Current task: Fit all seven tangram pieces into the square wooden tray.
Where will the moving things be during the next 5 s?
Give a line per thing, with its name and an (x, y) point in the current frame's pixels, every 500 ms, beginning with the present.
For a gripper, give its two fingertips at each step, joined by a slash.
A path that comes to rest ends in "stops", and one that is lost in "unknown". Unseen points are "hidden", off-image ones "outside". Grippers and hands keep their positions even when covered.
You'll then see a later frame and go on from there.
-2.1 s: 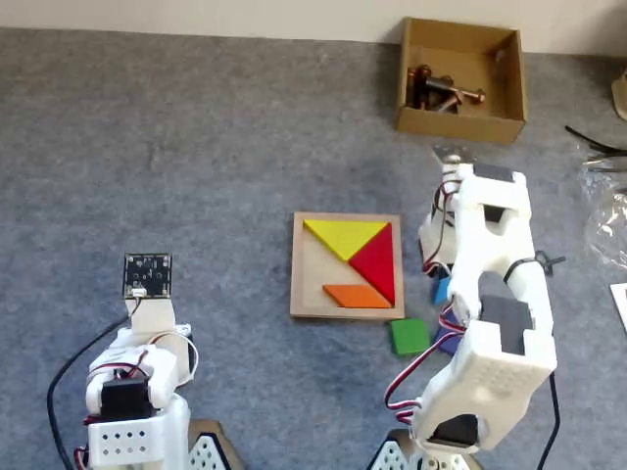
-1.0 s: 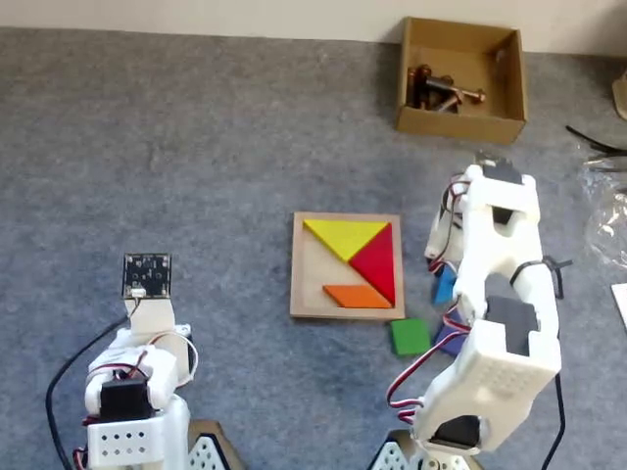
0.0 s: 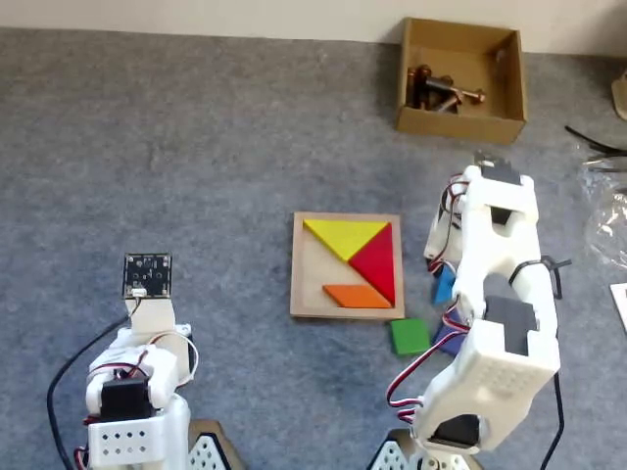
right gripper: (432, 273)/(463, 282) (438, 281)/(467, 289) (434, 297)/(463, 297) (435, 292)/(463, 289) (436, 293)/(462, 281) (435, 278)/(463, 270) (429, 288)/(458, 276) stops

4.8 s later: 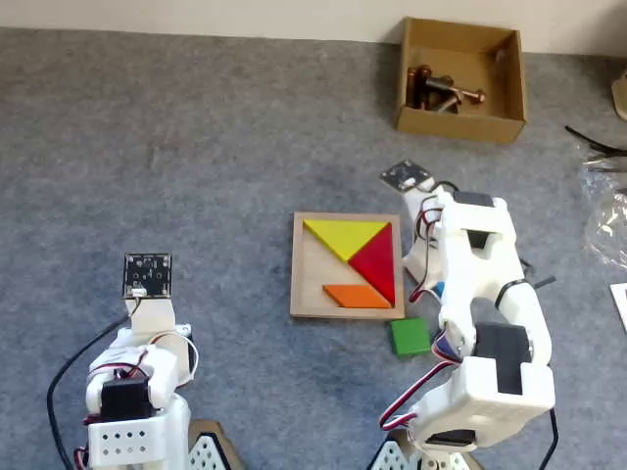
blue triangle piece: (442, 287) (443, 288) (447, 289) hidden hidden hidden hidden hidden (435, 300) (434, 303) (420, 298)
right gripper: (431, 290)/(455, 273) (433, 291)/(456, 274) (438, 293)/(458, 277) (441, 295)/(460, 280) (444, 298)/(461, 282) (438, 298)/(455, 283) (431, 301)/(447, 285) (430, 301)/(446, 285) (430, 302)/(446, 286) (429, 304)/(445, 288) (415, 300)/(430, 284)

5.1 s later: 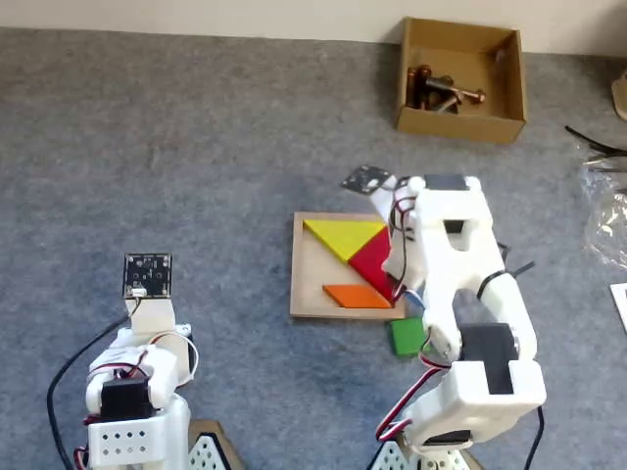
blue triangle piece: (417, 297) (400, 291) (383, 285) (366, 280) (357, 283) (356, 284) (355, 284) (354, 284) hidden hidden hidden
right gripper: (411, 299)/(427, 283) (394, 295)/(409, 278) (376, 290)/(390, 273) (359, 286)/(372, 268) (349, 289)/(361, 271) (348, 290)/(360, 272) (347, 291)/(358, 273) (346, 293)/(357, 274) (343, 294)/(353, 274) (340, 295)/(349, 274) (344, 288)/(350, 268)

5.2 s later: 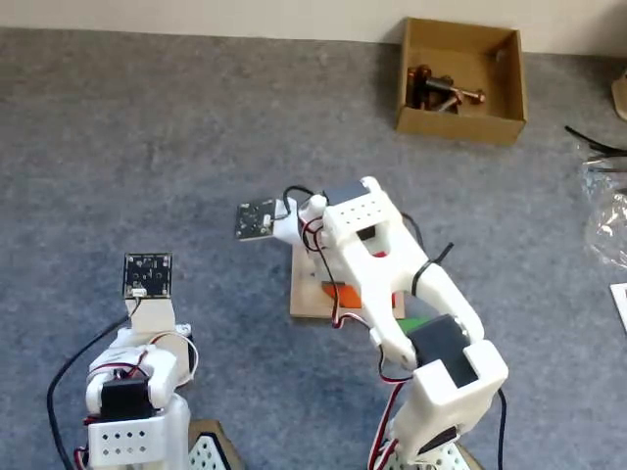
right gripper: (346, 284)/(351, 264) (345, 281)/(350, 261) (343, 278)/(348, 259) (339, 277)/(342, 257) (337, 276)/(339, 255) (338, 273)/(340, 252) (331, 278)/(334, 256) (331, 276)/(333, 253) (330, 274)/(333, 251) (333, 272)/(335, 250) (346, 274)/(350, 252)

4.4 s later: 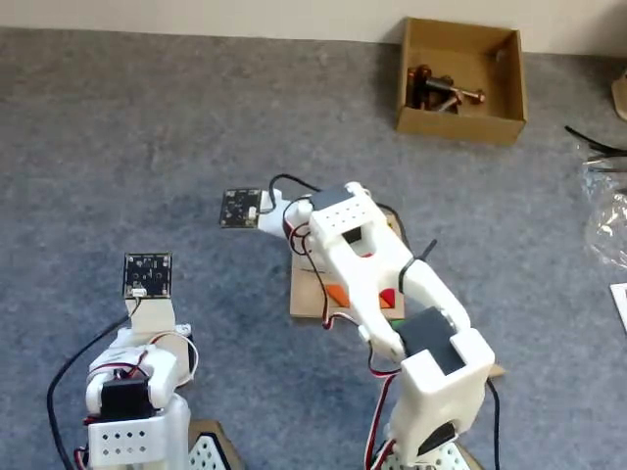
right gripper: (330, 272)/(332, 250) (344, 273)/(347, 251) (357, 275)/(362, 253) (375, 270)/(383, 250) (395, 261)/(407, 243) (404, 273)/(421, 259) (405, 299)/(429, 289) (406, 323)/(435, 316) (397, 330)/(433, 324) (388, 329)/(427, 321) (387, 327)/(426, 318)

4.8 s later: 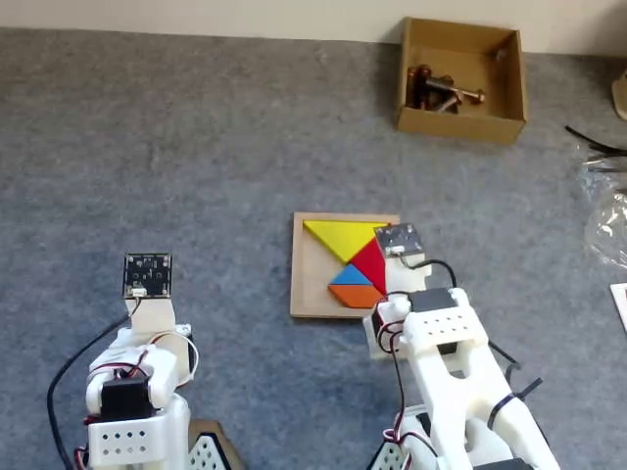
right gripper: (387, 328)/(427, 320) (386, 327)/(424, 316) (386, 325)/(421, 311) (385, 324)/(417, 306) (377, 309)/(408, 291) (369, 293)/(399, 275) (354, 279)/(380, 258) (340, 279)/(364, 256) (327, 282)/(350, 257) (317, 290)/(340, 264) (318, 284)/(342, 259)

